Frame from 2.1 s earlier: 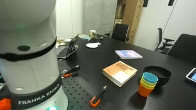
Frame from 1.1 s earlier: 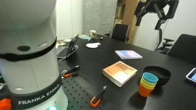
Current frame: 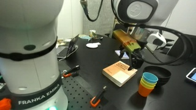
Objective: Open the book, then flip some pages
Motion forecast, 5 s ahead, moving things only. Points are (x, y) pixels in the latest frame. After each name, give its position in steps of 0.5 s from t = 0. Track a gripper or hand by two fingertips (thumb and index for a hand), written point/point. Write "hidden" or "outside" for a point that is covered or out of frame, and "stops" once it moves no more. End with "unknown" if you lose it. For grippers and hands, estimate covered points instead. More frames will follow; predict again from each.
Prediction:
gripper: (129, 70)/(121, 58) (122, 76)/(114, 65) (122, 80)/(114, 69) (123, 80)/(117, 69) (124, 84)/(117, 73) (124, 84)/(117, 73) (125, 85)/(119, 74) (123, 83)/(117, 72) (124, 82)/(118, 72) (125, 79)/(118, 70) (125, 75)/(117, 67)

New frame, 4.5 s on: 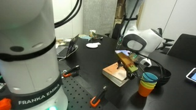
thick book with orange cover: (120, 73) (120, 73) (120, 73) (119, 71) (119, 68) (118, 67) (116, 66) (115, 70) stops
gripper: (125, 79)/(118, 70) (125, 75)/(117, 66) (123, 69)/(114, 61) (119, 61)/(111, 55) (115, 55)/(106, 50) (107, 55)/(99, 50) (102, 52)/(93, 47) (100, 52)/(92, 47) (111, 60)/(103, 55) (118, 70)/(110, 63) (123, 77)/(115, 68)

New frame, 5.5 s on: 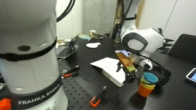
gripper: (124, 83)/(117, 72) (121, 86)/(116, 75) (120, 85)/(114, 74) (120, 84)/(114, 74) (120, 81)/(114, 71) (119, 77)/(113, 68) (117, 74)/(110, 65) (116, 75)/(110, 65) (116, 75)/(113, 70) (118, 76)/(116, 73) (118, 72)/(116, 71)

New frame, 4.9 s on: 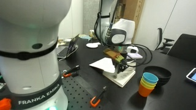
thick book with orange cover: (115, 70) (115, 70) (114, 67) (113, 67) (112, 66) (111, 66) (110, 67) stops
human hand: outside outside (10, 27)/(14, 28) (11, 27)/(14, 28) (12, 27)/(15, 28) (13, 27)/(16, 27) (13, 26)/(17, 26) (14, 24)/(18, 26) (15, 24)/(18, 26) (16, 24)/(20, 26) (17, 25)/(20, 26)
gripper: (119, 73)/(116, 71) (117, 68)/(115, 67) (113, 64)/(110, 63) (106, 60)/(104, 59) (102, 58)/(100, 58) (99, 58)/(97, 58) (99, 59)/(96, 59) (102, 59)/(93, 58) (101, 57)/(92, 56) (103, 57)/(93, 55) (101, 56)/(91, 53)

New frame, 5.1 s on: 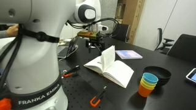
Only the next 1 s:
human hand: (17, 25)/(20, 27) (16, 29)/(19, 31) (15, 33)/(18, 34)
gripper: (100, 55)/(91, 53) (103, 52)/(94, 49) (108, 52)/(98, 50)

